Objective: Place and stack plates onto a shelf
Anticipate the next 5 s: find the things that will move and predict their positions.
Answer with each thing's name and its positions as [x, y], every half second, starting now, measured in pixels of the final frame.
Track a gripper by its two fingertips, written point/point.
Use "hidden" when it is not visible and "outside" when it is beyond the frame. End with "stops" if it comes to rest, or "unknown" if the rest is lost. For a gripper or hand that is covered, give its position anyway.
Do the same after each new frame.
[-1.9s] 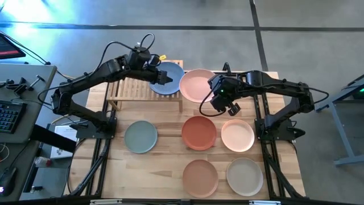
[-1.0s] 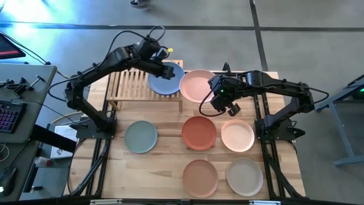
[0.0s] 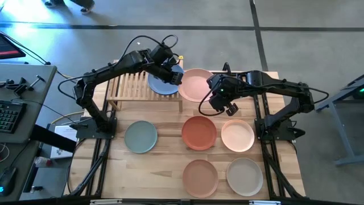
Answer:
pink plate: [196, 85] [197, 84] [196, 82] [191, 82] [185, 80] [176, 75] [167, 71] [167, 74] [167, 76] stops
robot's left gripper: [179, 82]/[181, 83] [180, 82]/[180, 82] [179, 82]/[180, 82] [176, 79]/[177, 79] [167, 72]/[167, 72] [151, 67]/[151, 67] [150, 68]/[150, 68] [150, 71]/[150, 71] [149, 71]/[149, 71] [149, 72]/[152, 72] [150, 74]/[152, 74]
robot's right gripper: [211, 99]/[211, 99] [210, 97]/[210, 97] [210, 97]/[210, 97] [212, 95]/[211, 90] stops

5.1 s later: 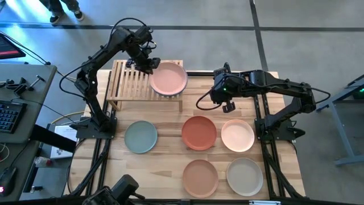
robot's left gripper: [149, 74]/[152, 74] [147, 73]/[150, 73] [144, 75]/[147, 76] [149, 93]/[151, 95] [150, 98]/[151, 101] [150, 105]/[151, 108] [152, 109]/[153, 112] stops
robot's right gripper: [213, 94]/[212, 89] [215, 96]/[214, 90] [214, 101]/[214, 96] [213, 112]/[215, 108] [214, 120]/[217, 117] [212, 123]/[215, 120] [211, 122]/[214, 120] [211, 128]/[213, 125] [212, 127]/[212, 126] stops

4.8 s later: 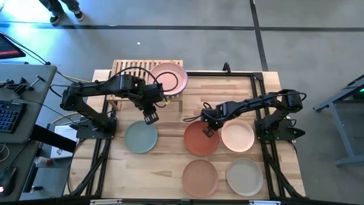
terracotta red plate: [201, 138] [200, 130] [201, 118] [200, 108] [196, 99] [191, 96] [190, 96] [189, 96] [183, 88] [177, 72] [168, 62]
robot's left gripper: [152, 109]/[154, 112] [153, 106]/[155, 109] [161, 99]/[163, 102] [172, 94]/[174, 96] [173, 90]/[176, 91] [173, 87]/[175, 89] [173, 86]/[174, 87] [173, 86]/[173, 86] [167, 79]/[167, 79] [161, 66]/[161, 66] [148, 64]/[148, 64]
robot's right gripper: [213, 128]/[213, 128] [213, 119]/[213, 119] [216, 111]/[216, 111] [215, 95]/[215, 95] [211, 88]/[211, 88] [206, 85]/[206, 85] [205, 86]/[205, 86] [204, 88]/[205, 87] [205, 78]/[208, 75] [208, 71]/[212, 66] [212, 71]/[215, 66]

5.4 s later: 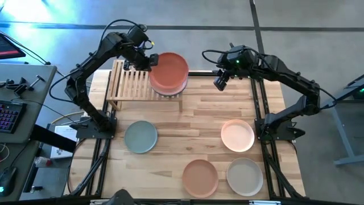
terracotta red plate: [169, 71] [169, 74] [169, 76] stops
robot's left gripper: [150, 70]/[150, 70] [152, 74]/[152, 74] [152, 75]/[152, 75] [151, 76]/[151, 76] [151, 78]/[154, 77] [150, 77]/[153, 77] [146, 77]/[149, 77] [144, 74]/[146, 75] [139, 80]/[141, 82] [135, 103]/[137, 106] [132, 120]/[134, 122]
robot's right gripper: [213, 71]/[216, 67] [214, 73]/[217, 68] [215, 74]/[218, 69] [215, 74]/[218, 70] [216, 75]/[219, 70] [216, 75]/[219, 70] [217, 76]/[220, 71] [217, 76]/[220, 72] [220, 87]/[223, 83] [219, 108]/[223, 104] [213, 128]/[217, 124]

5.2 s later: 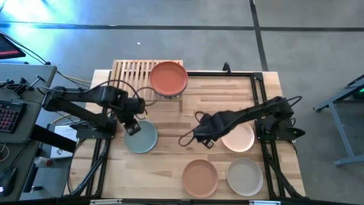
teal plate: [140, 137] [140, 137] [140, 137] [140, 137] [140, 137] [138, 137] [136, 138] [135, 138] [134, 134] [133, 130] [131, 113]
robot's left gripper: [132, 124]/[134, 127] [134, 134]/[136, 137] [140, 145]/[141, 147] [140, 149]/[141, 151] [139, 152]/[140, 155] [139, 153]/[140, 155] [140, 154]/[140, 155] [139, 154]/[139, 154] [134, 151]/[134, 151] [129, 147]/[129, 147] [131, 130]/[131, 130]
robot's right gripper: [214, 133]/[218, 129] [217, 141]/[221, 137] [217, 142]/[221, 138] [216, 140]/[219, 137] [215, 141]/[219, 137] [215, 141]/[219, 137] stops

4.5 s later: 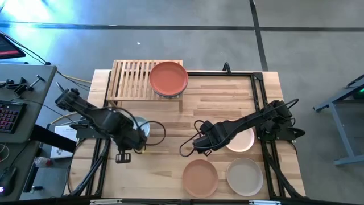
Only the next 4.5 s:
teal plate: [133, 130] [131, 113] [133, 89] [129, 77] [126, 76] [126, 77] stops
robot's left gripper: [129, 147]/[129, 147] [131, 130]/[131, 130] [133, 107]/[133, 107] [128, 91]/[128, 91] [124, 92]/[124, 92] [128, 92]/[128, 92] [131, 92]/[131, 93] [132, 94]/[132, 95] [134, 93]/[134, 94] [134, 91]/[135, 91]

